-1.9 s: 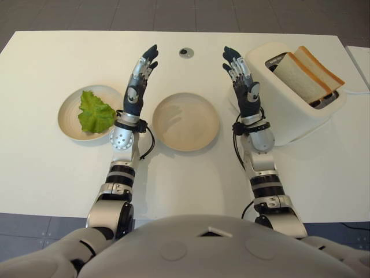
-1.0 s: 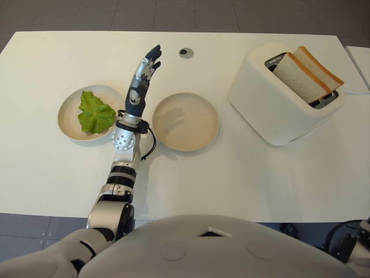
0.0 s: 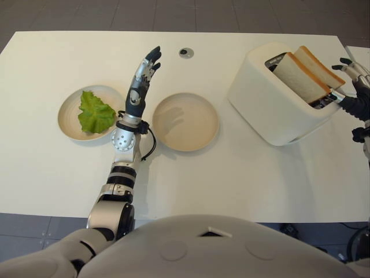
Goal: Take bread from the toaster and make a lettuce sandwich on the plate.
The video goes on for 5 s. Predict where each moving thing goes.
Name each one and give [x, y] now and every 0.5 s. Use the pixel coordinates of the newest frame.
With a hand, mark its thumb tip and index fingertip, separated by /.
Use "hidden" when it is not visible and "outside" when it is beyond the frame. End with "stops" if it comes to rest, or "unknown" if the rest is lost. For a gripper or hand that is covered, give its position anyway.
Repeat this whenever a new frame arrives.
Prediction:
white bread slice: [313, 78] [330, 60] [338, 36] [243, 61] [177, 108] [172, 116] [176, 122] [176, 122] [176, 122] [182, 123] [185, 129]
green lettuce leaf: [96, 114] [96, 114] [96, 114] [96, 114] [96, 113] [94, 112] [99, 108] [113, 92] [150, 103] [182, 114] [184, 120]
round beige plate: [186, 122] [186, 122] [186, 122] [186, 122] [184, 122] [177, 124] [177, 123] [177, 123] [177, 123] [182, 125] [184, 130]
left robot hand: [134, 100]/[159, 47] [134, 101]/[159, 47] [111, 90]/[128, 33] [97, 77]/[83, 36] [106, 110]/[94, 88] [100, 107]/[99, 96] [106, 104]/[104, 94] [110, 89]/[109, 80] [154, 103]/[155, 94] [193, 123]/[197, 112] [199, 134]/[205, 100]
right robot hand: [321, 89]/[334, 67] [349, 65]/[356, 51] outside [262, 50]/[278, 46] [187, 98]/[196, 94] [185, 110]/[194, 105] [197, 117]/[200, 108] [206, 110]/[207, 102] [294, 99]/[244, 79] [369, 72]/[327, 36] [301, 87]/[325, 47]

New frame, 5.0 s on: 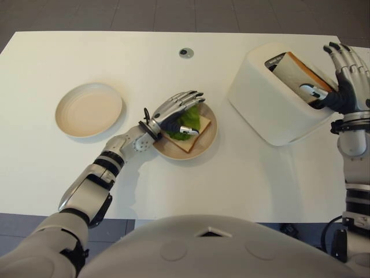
white bread slice: [185, 129] [184, 133] [184, 133] [184, 133] [183, 134] [181, 138] [183, 139] [186, 137] [186, 136] [186, 134] [185, 122]
white bread slice: [299, 83] [298, 83] [255, 90] [213, 97] [185, 108] [180, 123] [181, 127] [184, 126] [185, 124] [184, 122] [182, 111]
green lettuce leaf: [184, 120] [185, 123] [185, 124] [185, 124] [184, 125] [182, 129] [184, 129] [187, 127] [188, 126] [188, 124] [187, 113]
round beige plate: [184, 130] [183, 132] [183, 132] [183, 132] [182, 133] [180, 137] [182, 137] [185, 135] [185, 134] [185, 132] [184, 121]
left robot hand: [199, 134]/[205, 100] [193, 123]/[199, 85] [141, 101]/[156, 59] [89, 79]/[113, 34] [82, 84]/[110, 39] [142, 131]/[169, 90] [159, 158]/[182, 123] [165, 164]/[185, 132] [161, 149]/[173, 129] [159, 154]/[164, 149] [159, 169]/[166, 155]
right robot hand: [301, 87]/[325, 47] [298, 83]/[310, 70] [259, 87]/[268, 75] [220, 91]/[226, 80] [194, 100]/[199, 89] [189, 115]/[194, 105] [189, 118]/[194, 109] [217, 96]/[227, 68] [227, 96]/[230, 71] [209, 140]/[204, 133] [207, 169]/[200, 156]

